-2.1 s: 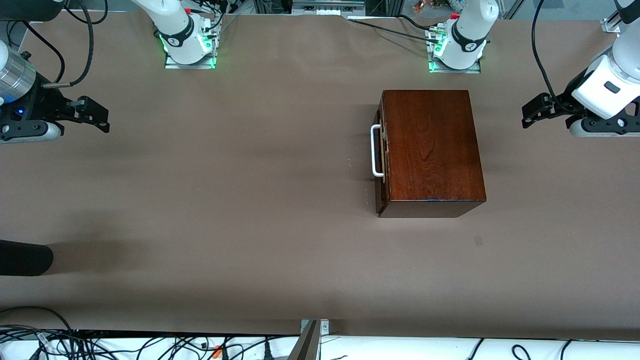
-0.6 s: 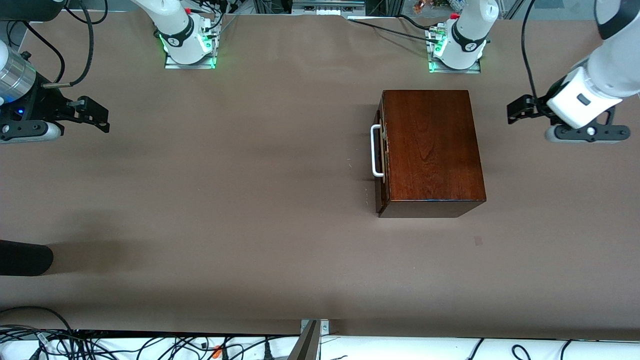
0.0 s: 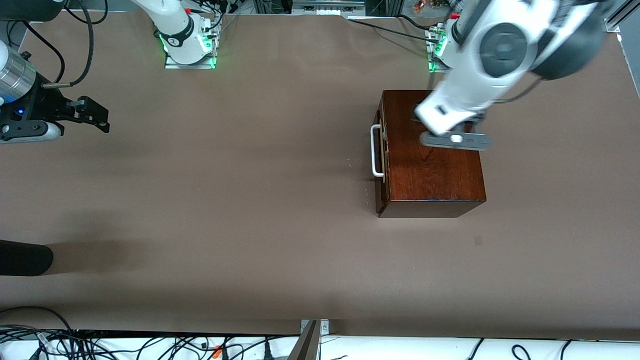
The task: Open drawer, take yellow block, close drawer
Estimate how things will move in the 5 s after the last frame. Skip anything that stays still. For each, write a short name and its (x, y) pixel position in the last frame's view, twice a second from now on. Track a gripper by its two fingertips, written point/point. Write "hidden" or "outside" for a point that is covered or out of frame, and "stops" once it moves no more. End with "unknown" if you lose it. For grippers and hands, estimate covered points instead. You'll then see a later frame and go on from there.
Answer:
wooden drawer with white handle: (418, 151) (418, 151) (418, 151) (418, 151) (418, 151) (417, 151) (416, 151) (414, 151) (408, 151) (406, 151) (401, 151)
robot's left gripper: (417, 121)/(453, 124) (353, 128)/(385, 129) (349, 144)/(378, 145) (351, 151)/(379, 152) (349, 154)/(377, 154) (349, 156)/(377, 156) (348, 156)/(375, 155) (342, 157)/(369, 156) (334, 156)/(361, 155) (332, 156)/(360, 155) (326, 155)/(354, 154)

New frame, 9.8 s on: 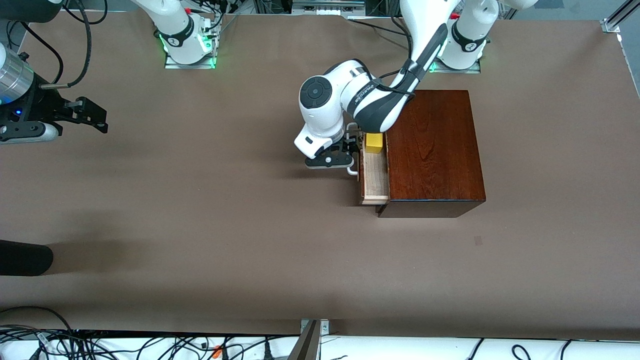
robot's left gripper: (321, 155)/(348, 153) (320, 155)/(348, 153) (319, 155)/(347, 153) (318, 154)/(346, 153) (319, 154)/(347, 152) (320, 154)/(347, 151) (320, 154)/(347, 151) (307, 140)/(335, 138) (311, 135)/(340, 132) (370, 137)/(407, 133) (461, 128)/(503, 132)

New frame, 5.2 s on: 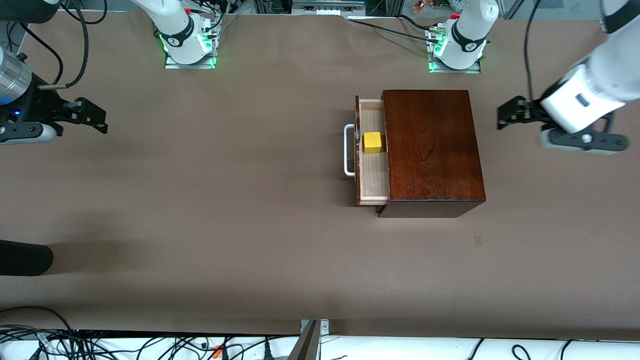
robot's left gripper: (497, 126)/(538, 130) (529, 129)/(570, 132) (532, 127)/(573, 131) (531, 126)/(572, 130) (531, 126)/(571, 130) (531, 126)/(571, 130) (531, 126)/(571, 130) (527, 124)/(567, 129) stops
robot's right gripper: (63, 132)/(104, 130) (103, 130)/(143, 121) (190, 114)/(226, 95) (280, 116)/(304, 91) (340, 125)/(351, 99) (357, 139)/(361, 113) (366, 140)/(367, 116) (368, 150)/(369, 126) stops

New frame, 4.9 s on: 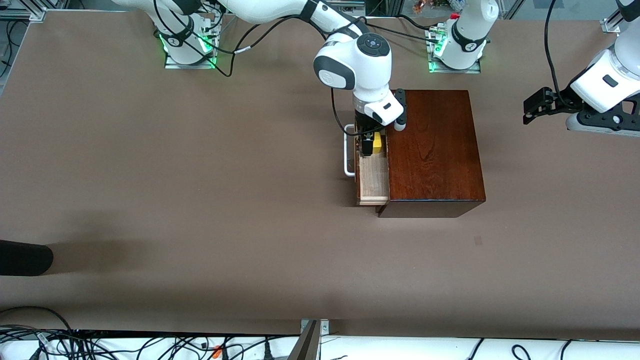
yellow block: (372, 142) (372, 141) (372, 138) (364, 136) (323, 151) (243, 190) (200, 198) (176, 201) (184, 197) (189, 198) (191, 200)
robot's left gripper: (526, 121)/(566, 126) (526, 121)/(566, 126) (526, 121)/(566, 126) (526, 121)/(566, 125) (526, 121)/(566, 125) (526, 121)/(566, 125) (524, 120)/(564, 125) (436, 99)/(470, 114) (353, 112)/(369, 138) (331, 146)/(331, 150) (338, 158)/(338, 158)
robot's right gripper: (367, 155)/(368, 132) (368, 151)/(369, 134) (367, 149)/(368, 136) (364, 139)/(368, 125) (316, 156)/(327, 140) (218, 199)/(234, 183) (174, 208)/(191, 196) (166, 200)/(182, 194) (178, 193)/(193, 190) (182, 197)/(197, 195) (182, 200)/(198, 197)

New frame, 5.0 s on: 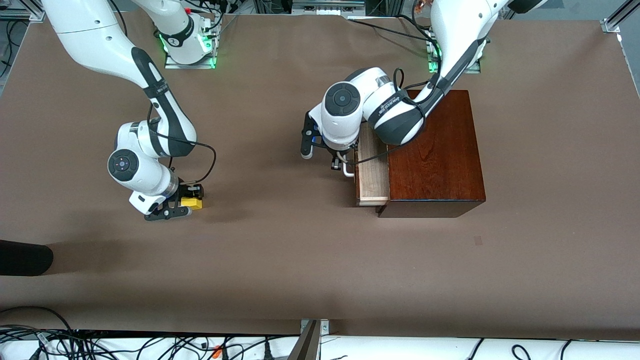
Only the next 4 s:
wooden drawer with white handle: (390, 151) (403, 151) (417, 151) stops
robot's left gripper: (337, 157)/(337, 158) (351, 158)/(351, 159) (365, 157)/(365, 158) (369, 157)/(369, 158) (362, 143)/(366, 158) (412, 132)/(434, 161) (456, 143)/(483, 170) (508, 149)/(551, 165) (525, 132)/(568, 134)
robot's right gripper: (183, 199)/(198, 197) (157, 205)/(185, 200) (122, 175)/(156, 169) (92, 142)/(131, 135) (83, 142)/(123, 134) stops

